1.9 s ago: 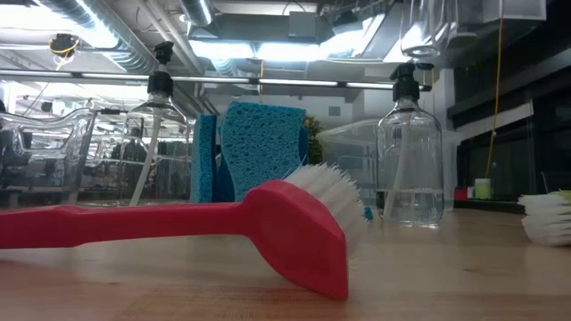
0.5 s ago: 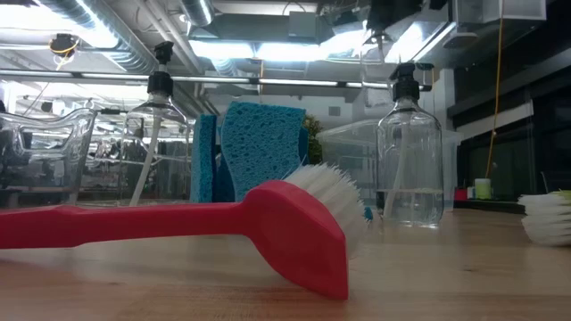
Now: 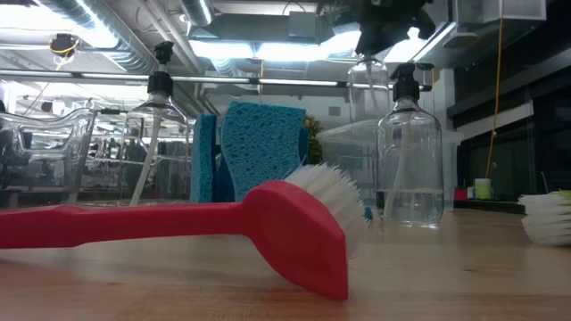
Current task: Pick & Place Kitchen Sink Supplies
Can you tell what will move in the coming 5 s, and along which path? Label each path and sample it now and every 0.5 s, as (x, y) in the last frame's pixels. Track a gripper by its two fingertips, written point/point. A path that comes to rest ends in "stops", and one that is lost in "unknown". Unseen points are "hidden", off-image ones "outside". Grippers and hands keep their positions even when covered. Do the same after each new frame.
clear pump soap bottle: (368, 90) (371, 103) (372, 110) (374, 121) (374, 132) (374, 142) (374, 151) (370, 152) (363, 153) stops
robot's right gripper: (358, 54)/(368, 56) (361, 69)/(371, 69) (357, 72)/(368, 73) (364, 87)/(375, 87) (364, 98)/(375, 98) (364, 120)/(374, 121) (366, 125)/(380, 125) (358, 127)/(371, 129) (350, 128)/(364, 132) (351, 122)/(366, 127) (371, 106)/(384, 117)

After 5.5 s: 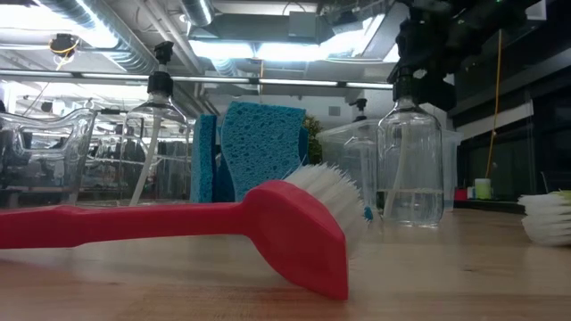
robot's right gripper: (388, 83)/(395, 108) (390, 76)/(395, 104) (393, 24)/(393, 58) outside/(410, 29) outside/(411, 27) outside outside/(449, 3) (426, 33)/(426, 59) (434, 57)/(429, 80) (428, 74)/(430, 84) (397, 83)/(410, 89)

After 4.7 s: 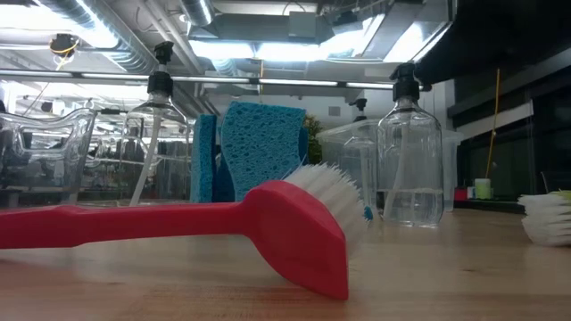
clear pump soap bottle with liquid: (410, 145) (410, 145) (410, 145) (409, 145) (396, 87) (387, 21) (392, 20) (411, 33) (419, 62) (403, 97) (399, 128)
robot's right gripper: (412, 76)/(420, 82) (391, 86)/(405, 94) (386, 92)/(397, 98) (387, 92)/(396, 98) (383, 29)/(390, 40) outside outside outside (404, 33)/(414, 33) (391, 65)/(401, 66) (386, 99)/(395, 100)

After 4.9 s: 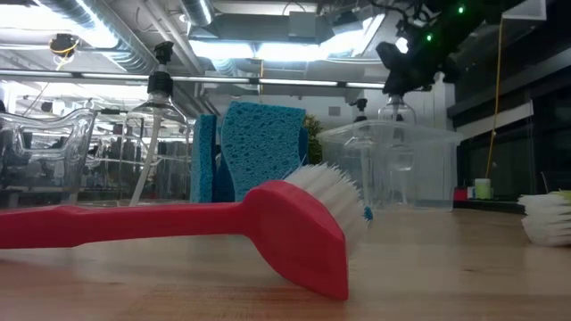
clear pump soap bottle: (360, 153) (365, 154) (368, 154) stops
clear pump soap bottle with liquid: (397, 125) (407, 139) (416, 150) (421, 156) (419, 159) stops
robot's right gripper: (385, 94)/(394, 95) (391, 111)/(400, 111) (398, 116)/(407, 116) (402, 119)/(413, 118) (403, 131)/(415, 129) (399, 133)/(413, 132) (411, 126)/(431, 120) (417, 118)/(438, 114) (420, 122)/(440, 120) (425, 125)/(443, 124) (428, 127)/(445, 127)

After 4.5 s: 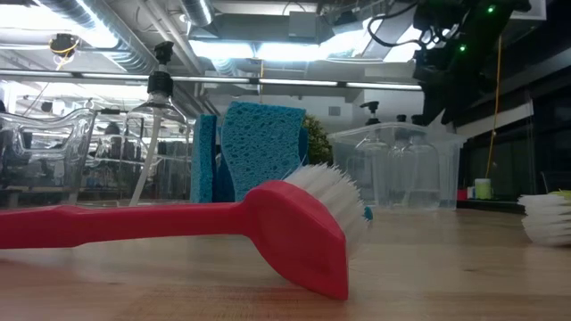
robot's right gripper: (425, 125)/(443, 124) (428, 127)/(445, 127) (401, 106)/(413, 111) (363, 97)/(373, 102) (369, 103)/(378, 111) (380, 114)/(391, 117) (372, 118)/(373, 118) (370, 143)/(370, 143) (374, 145)/(374, 145) (369, 146)/(369, 147) (374, 144)/(374, 144)

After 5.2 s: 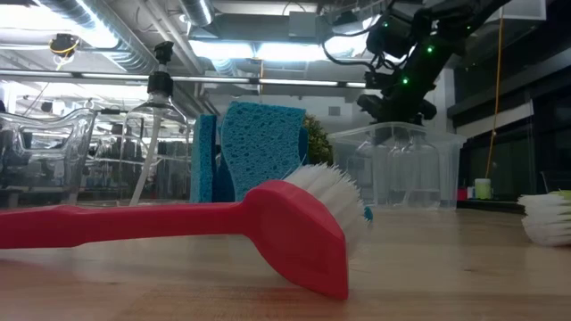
robot's right gripper: (377, 144)/(377, 144) (379, 145)/(380, 145) (377, 114)/(377, 115) (348, 63)/(348, 64) (319, 64)/(319, 65) (299, 118)/(300, 119) (281, 60)/(281, 60) outside outside/(333, 1) outside/(307, 26) (271, 27)/(270, 45)

